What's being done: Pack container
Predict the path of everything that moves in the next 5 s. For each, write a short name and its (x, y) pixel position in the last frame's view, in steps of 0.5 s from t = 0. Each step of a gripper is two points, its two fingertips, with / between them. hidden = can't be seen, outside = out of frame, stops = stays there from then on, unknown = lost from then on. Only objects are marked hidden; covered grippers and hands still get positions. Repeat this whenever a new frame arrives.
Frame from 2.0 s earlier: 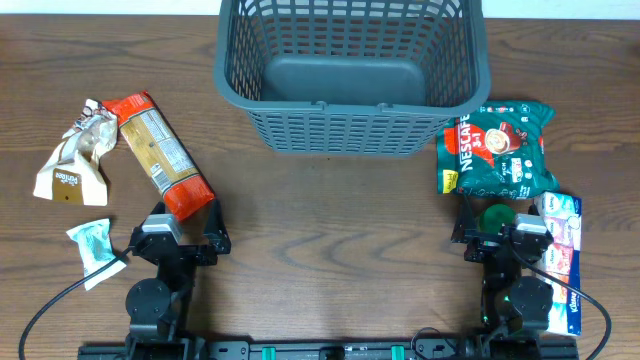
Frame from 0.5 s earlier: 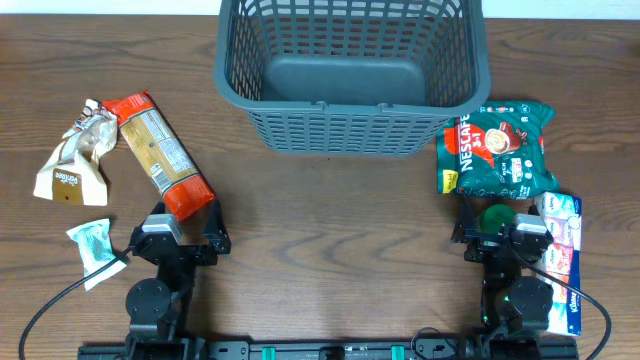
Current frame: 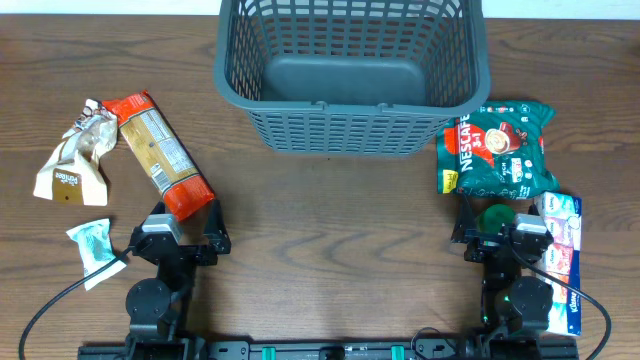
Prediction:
robot's left gripper: (164, 204)/(216, 201) (164, 204)/(215, 201) (164, 204)/(215, 201) (149, 208)/(204, 201) (131, 165)/(193, 155) (126, 154)/(186, 142) stops
robot's right gripper: (470, 199)/(524, 206) (470, 199)/(524, 206) (471, 198)/(525, 205) (467, 189)/(518, 194) (494, 160)/(555, 172) (538, 121)/(604, 136) (541, 104)/(596, 111) (502, 131)/(546, 136) (486, 139)/(525, 144) (482, 138)/(507, 142) (494, 138)/(495, 139)

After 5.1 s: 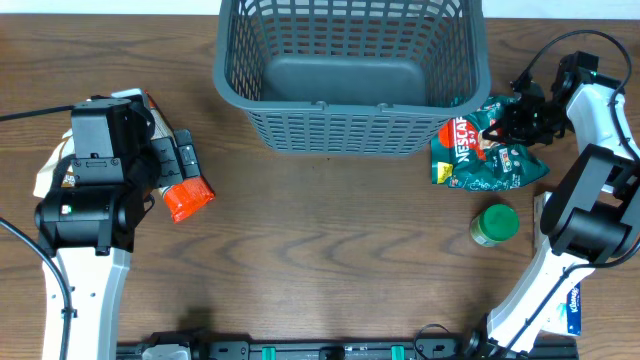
green Nescafe coffee bag: (485, 145) (493, 142) (541, 109) (583, 45) (534, 30) (432, 55) (351, 75) (357, 76) (362, 77) stops
robot's right gripper: (494, 138)/(495, 138) (501, 134)/(502, 135) (566, 94)/(567, 94) outside outside (394, 17)/(395, 16) (362, 84)/(363, 84) (360, 85)/(371, 69) outside (587, 105)/outside (523, 161)/(576, 191)

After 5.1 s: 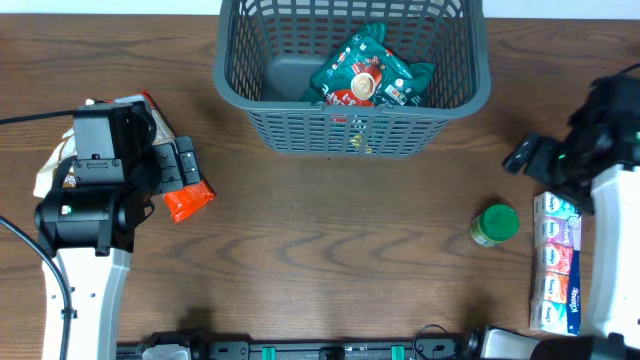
jar with green lid: (494, 225) (494, 225) (493, 224) (506, 189) (505, 105) (487, 5) (425, 28) hidden hidden (413, 68) (413, 68)
robot's right gripper: (509, 167)/(559, 195) (475, 202)/(518, 226) (474, 219)/(503, 236) (481, 204)/(505, 219) (538, 71)/(572, 84) (467, 12)/outside (405, 42)/(433, 28) (394, 75)/(419, 64) (388, 64)/(432, 49) outside (612, 76)/outside

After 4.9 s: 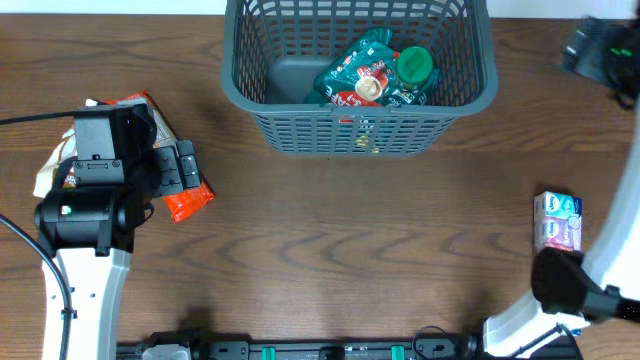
Kleenex tissue multipack: (557, 263) (557, 263) (557, 263) (557, 263) (557, 263) (557, 263) (556, 262) (554, 249) (549, 190) (504, 107) (438, 36)
robot's right gripper: (590, 64)/outside (604, 150)/outside (555, 214)/(618, 241) (540, 240)/(594, 263) (555, 228)/(610, 247) (532, 236)/(583, 249) (528, 238)/(570, 249) (553, 236)/(554, 236) (574, 152)/(577, 153) (570, 1)/(575, 1) outside

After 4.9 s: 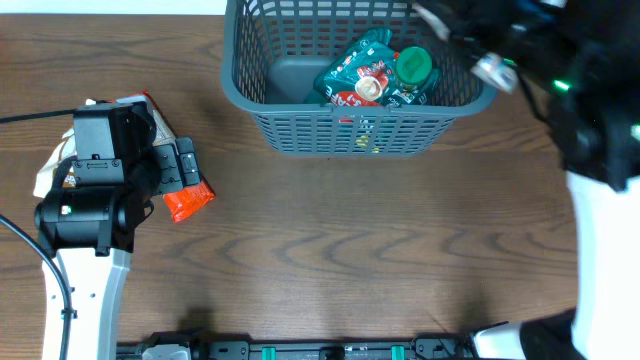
jar with green lid: (413, 68) (413, 68) hidden hidden (396, 84) stops
Kleenex tissue multipack: (468, 40) (356, 47) (324, 88) (328, 113) stops
robot's left gripper: (127, 162)/(187, 152) (127, 163)/(187, 154) (127, 165)/(187, 156) (127, 165)/(187, 156) (128, 165)/(187, 156) (103, 153)/(169, 137) (77, 130)/(136, 96) (116, 119)/(162, 91) (128, 145)/(169, 119) (144, 170)/(182, 147) (156, 159)/(175, 149)
robot's right gripper: outside (323, 37)/(325, 34) (303, 94)/(308, 81) (298, 108)/(317, 65) (339, 3)/outside (593, 32)/outside (546, 90)/(595, 116) (538, 99)/(587, 120) stops

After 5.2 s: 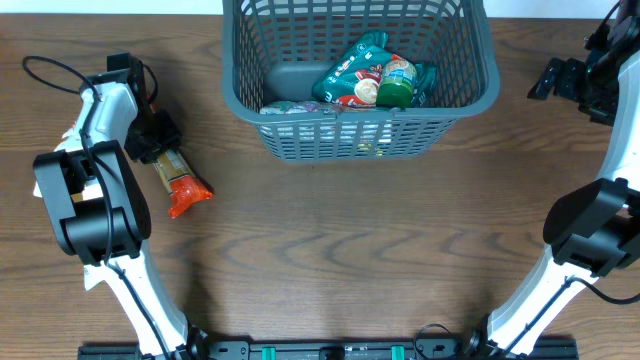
orange spaghetti packet: (164, 154) (163, 153) (177, 62) hidden hidden (333, 47) (330, 60) stops
robot's left gripper: (161, 158)/(175, 151) (158, 155)/(171, 148) (172, 38)/(189, 40) outside (333, 30)/(335, 41) (311, 20)/(324, 61) outside/(337, 43) outside/(132, 29) (2, 76)/(68, 86) (41, 121)/(92, 126) (56, 132)/(103, 136)
robot's right gripper: (539, 96)/(588, 116) (538, 99)/(588, 117) (536, 103)/(587, 121) (533, 108)/(583, 127) (532, 110)/(582, 128) (531, 113)/(581, 132) (531, 114)/(581, 133) (530, 115)/(581, 133) (532, 110)/(582, 128) (533, 107)/(584, 124) (537, 109)/(589, 125)

